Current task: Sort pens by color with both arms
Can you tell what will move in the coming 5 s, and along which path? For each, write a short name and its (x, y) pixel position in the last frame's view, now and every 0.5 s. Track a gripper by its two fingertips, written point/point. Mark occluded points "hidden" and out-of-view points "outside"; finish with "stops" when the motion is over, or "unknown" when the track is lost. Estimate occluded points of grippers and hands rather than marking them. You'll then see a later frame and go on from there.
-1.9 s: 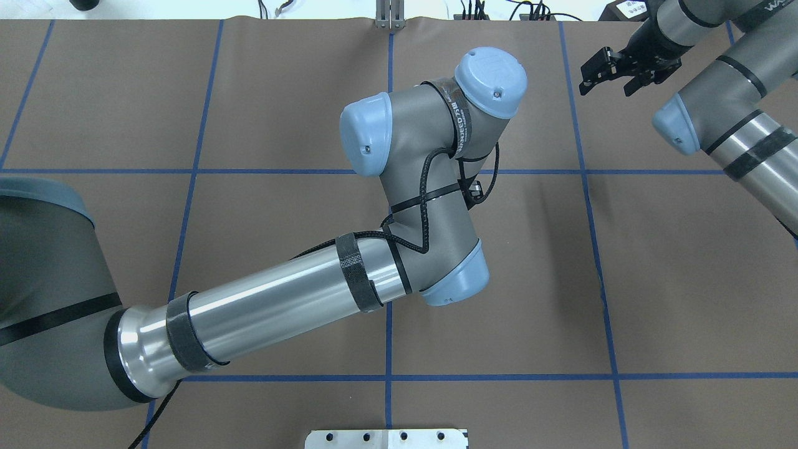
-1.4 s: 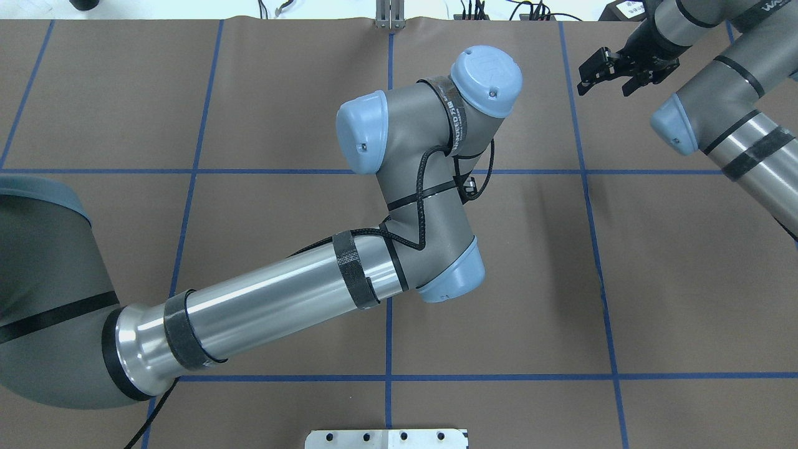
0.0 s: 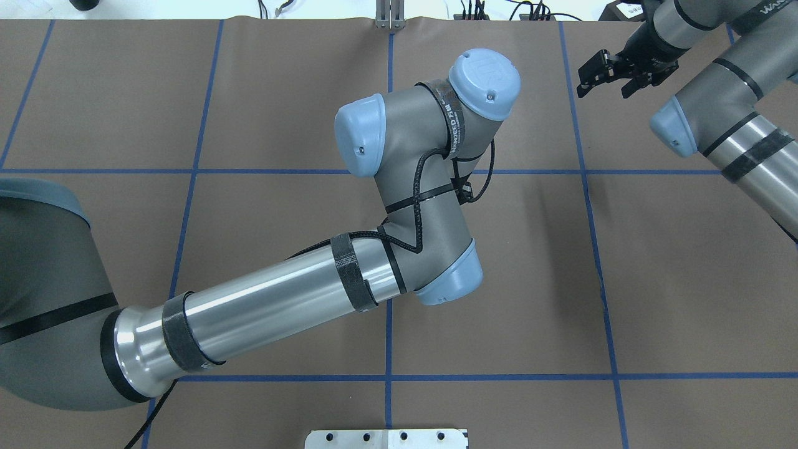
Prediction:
yellow marker pen: hidden hidden hidden hidden (394, 131) (387, 71) (382, 47) (380, 69) (378, 90) (376, 111) (374, 131)
robot's left gripper: (412, 217)/(423, 217) (418, 211)/(428, 211) (401, 190)/(411, 189) (387, 145)/(399, 143) (379, 93)/(390, 90) (369, 37)/(379, 35) outside (357, 44)/(365, 42) (363, 90)/(371, 89) (357, 94)/(382, 91) (351, 97)/(389, 93)

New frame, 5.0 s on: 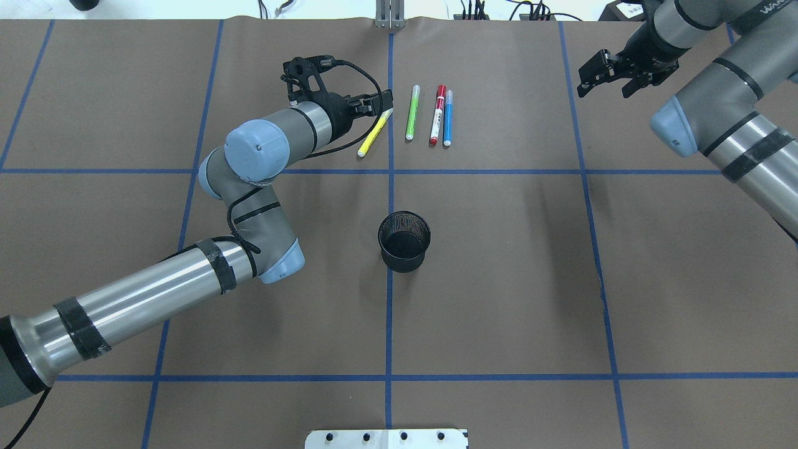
robot's left gripper: (351, 97)/(389, 93) (348, 95)/(389, 97) (280, 84)/(325, 94) (147, 63)/(196, 90) outside/(14, 82) outside outside outside outside outside outside
robot's right gripper: (580, 94)/(621, 95) (593, 86)/(634, 87) (651, 87)/(693, 84) (755, 114)/(795, 105) outside outside outside outside outside stops

